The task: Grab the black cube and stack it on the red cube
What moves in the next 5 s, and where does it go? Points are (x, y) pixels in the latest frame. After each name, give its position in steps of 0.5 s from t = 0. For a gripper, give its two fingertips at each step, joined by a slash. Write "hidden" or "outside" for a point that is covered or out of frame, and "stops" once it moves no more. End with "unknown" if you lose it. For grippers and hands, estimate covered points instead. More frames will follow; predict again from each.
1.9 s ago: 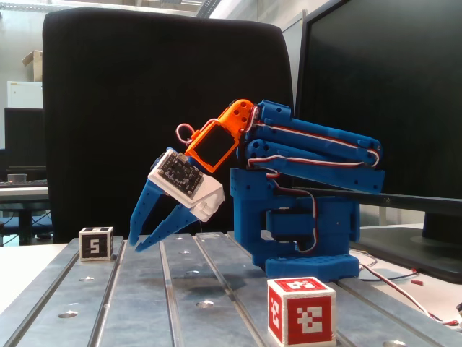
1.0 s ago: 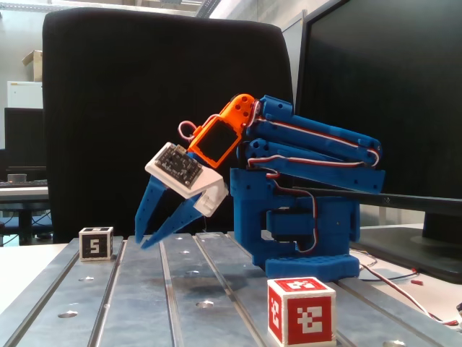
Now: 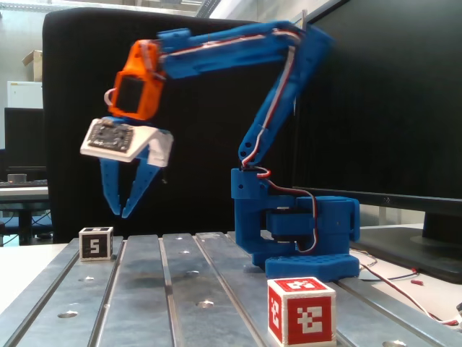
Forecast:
gripper: (121, 219)/(121, 219) (115, 215)/(115, 215) (110, 220)/(110, 220) (110, 223)/(78, 227) (112, 223)/(77, 227) (112, 229)/(77, 233) (112, 228)/(69, 233) (116, 235)/(71, 241) (121, 251)/(77, 260) (122, 255)/(78, 264) (122, 255)/(81, 263)

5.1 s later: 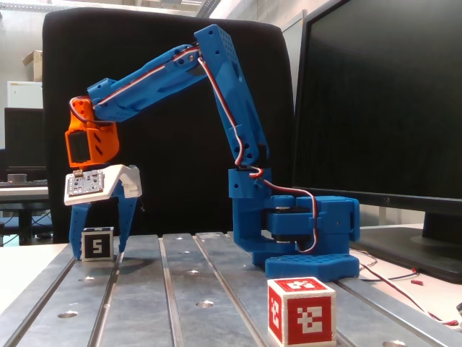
black cube: (97, 244) (97, 244) (98, 244) (98, 244) (96, 241) (92, 238) (71, 228) (47, 224) (60, 214) (96, 196) (149, 188)
gripper: (121, 255)/(83, 263) (117, 255)/(81, 262) (115, 253)/(78, 259) (115, 253)/(85, 258) (115, 253)/(85, 258) (108, 248)/(78, 252) (95, 239)/(63, 243) (77, 239)/(41, 245) (69, 230)/(27, 236) (81, 215)/(36, 218) (153, 214)/(110, 217)

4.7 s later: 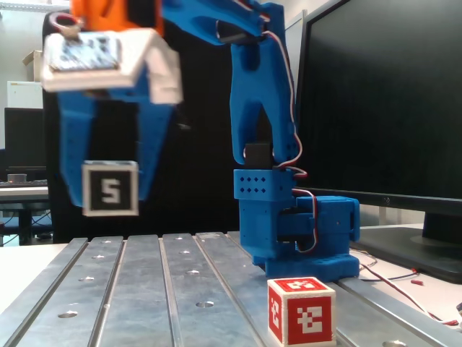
black cube: (110, 189) (174, 187) (229, 191) (261, 200) (272, 204) (280, 210) (287, 223) (295, 237) (302, 243) (308, 249) (310, 253)
gripper: (107, 210)/(62, 212) (172, 209)/(129, 211) (193, 215)/(145, 215) (217, 232)/(168, 232) (221, 234)/(171, 234) (227, 239)/(174, 239) (236, 256)/(185, 255) (238, 271)/(186, 269) (244, 281)/(191, 279) (247, 287)/(195, 284) (244, 290)/(192, 286)

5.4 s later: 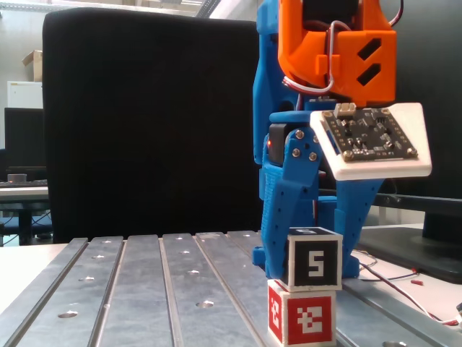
gripper: (245, 298)/(192, 293) (244, 299)/(192, 294) (245, 300)/(193, 295) (246, 297)/(166, 291) (245, 274)/(169, 269) (244, 239)/(166, 236) (241, 214)/(162, 213) (170, 210)/(112, 213) (108, 206)/(74, 208) (97, 231)/(78, 231) (105, 239)/(105, 239)

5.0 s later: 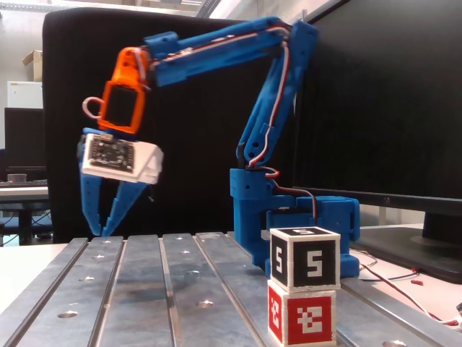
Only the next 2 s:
gripper: (105, 239)/(105, 239) (115, 232)/(115, 232) (121, 233)/(121, 233) (134, 245)/(134, 245) (144, 251)/(144, 251)

